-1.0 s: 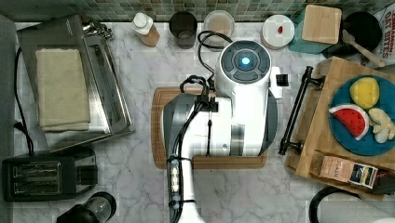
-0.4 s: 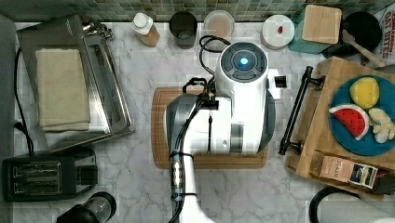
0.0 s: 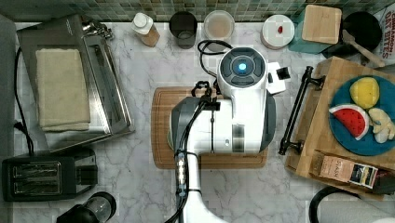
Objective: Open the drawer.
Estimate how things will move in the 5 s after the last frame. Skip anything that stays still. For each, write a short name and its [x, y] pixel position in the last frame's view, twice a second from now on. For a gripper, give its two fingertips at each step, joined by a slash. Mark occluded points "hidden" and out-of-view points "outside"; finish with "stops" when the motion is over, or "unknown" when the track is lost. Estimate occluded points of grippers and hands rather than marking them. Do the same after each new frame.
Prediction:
gripper: [254, 108]/[228, 93] [267, 105]/[239, 98] [289, 98]/[262, 89] [311, 100]/[284, 89] [312, 103]/[284, 94] [308, 105]/[280, 99] [307, 103]/[280, 97] [314, 93]/[286, 85] [311, 102]/[285, 92] [302, 111]/[278, 100] [301, 115]/[278, 105]

